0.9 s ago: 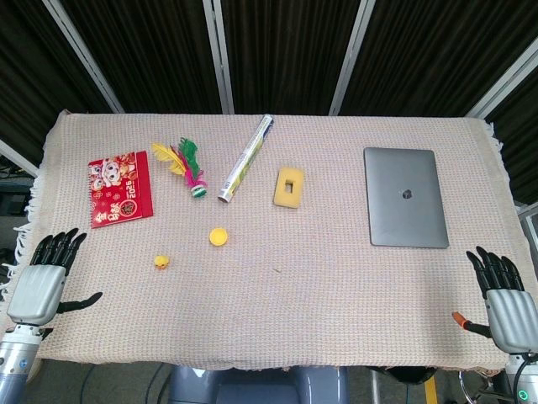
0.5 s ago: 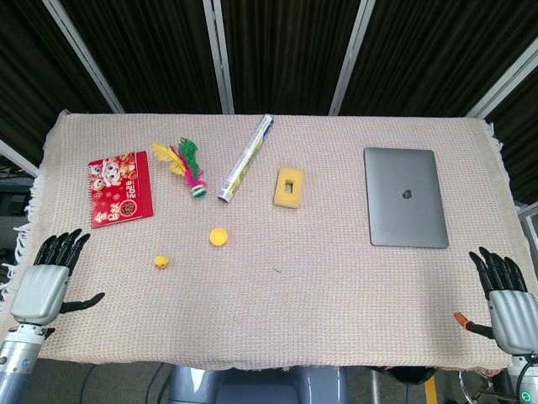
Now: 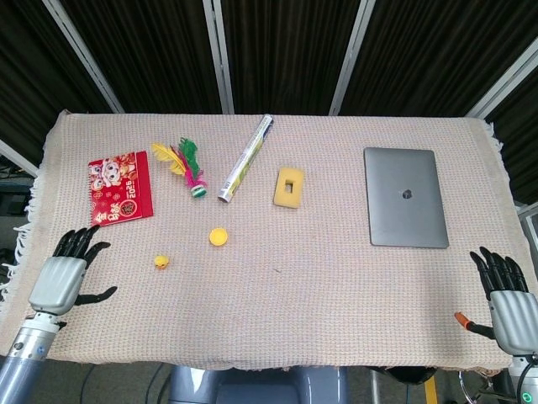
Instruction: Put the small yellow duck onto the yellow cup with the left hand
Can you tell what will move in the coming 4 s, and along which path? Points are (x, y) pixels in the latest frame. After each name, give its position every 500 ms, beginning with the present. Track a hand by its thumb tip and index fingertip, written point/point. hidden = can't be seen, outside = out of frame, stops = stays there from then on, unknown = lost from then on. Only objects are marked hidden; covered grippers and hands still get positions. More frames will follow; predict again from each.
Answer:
small yellow duck: (161, 262) (161, 262) (161, 262) (163, 260) (171, 248) (197, 238) (213, 236) (218, 236) (218, 236)
left robot hand: (116, 288)/(109, 245) (156, 277)/(152, 250) (159, 274)/(155, 251) (162, 268)/(158, 252) (171, 255)/(166, 241) (197, 245)/(192, 231) (214, 243)/(211, 225) (212, 246)/(215, 210) (188, 251)/(188, 209)
right robot hand: (456, 314)/(471, 252) (459, 313)/(475, 252) (460, 312)/(477, 250) stops

